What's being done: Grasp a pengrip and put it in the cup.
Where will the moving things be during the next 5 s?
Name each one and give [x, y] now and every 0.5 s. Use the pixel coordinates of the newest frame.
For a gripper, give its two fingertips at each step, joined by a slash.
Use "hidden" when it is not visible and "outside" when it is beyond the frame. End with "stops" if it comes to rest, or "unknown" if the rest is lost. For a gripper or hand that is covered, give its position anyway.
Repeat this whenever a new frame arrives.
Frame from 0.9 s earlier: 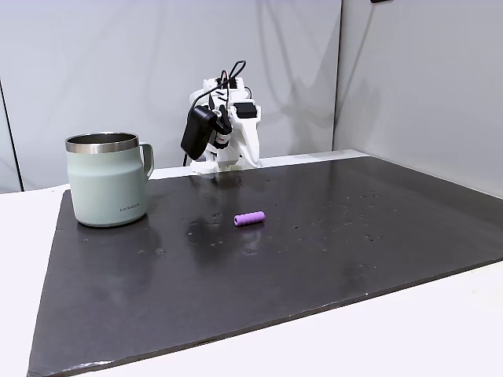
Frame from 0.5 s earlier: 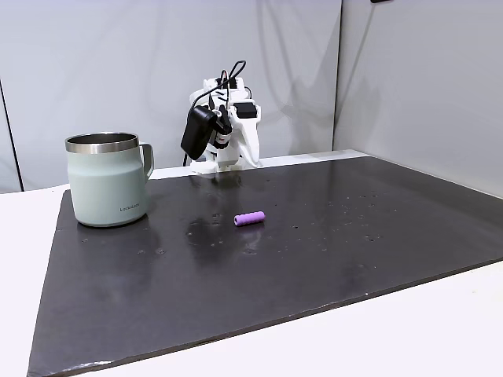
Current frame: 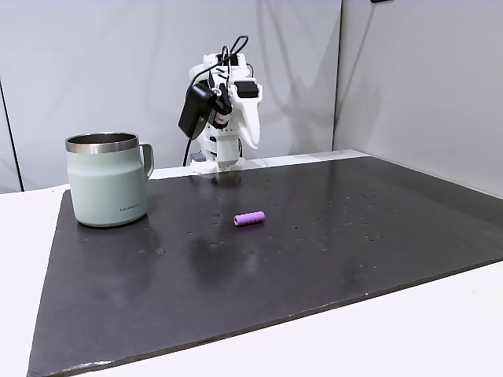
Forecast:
purple pen grip: [249, 218] [249, 218] [249, 218] [249, 218] [247, 217] [246, 215] [225, 171] [199, 117] [168, 73] [118, 71] [104, 85]
white robot gripper: [256, 145]/[255, 148] [238, 119]/[237, 122] [246, 155]/[239, 157] [251, 183]/[241, 183] [249, 199]/[241, 197] [246, 215]/[241, 210] [224, 174]/[222, 170] [198, 118]/[197, 116] [166, 72]/[168, 72] [115, 70]/[120, 70] [101, 84]/[107, 85]

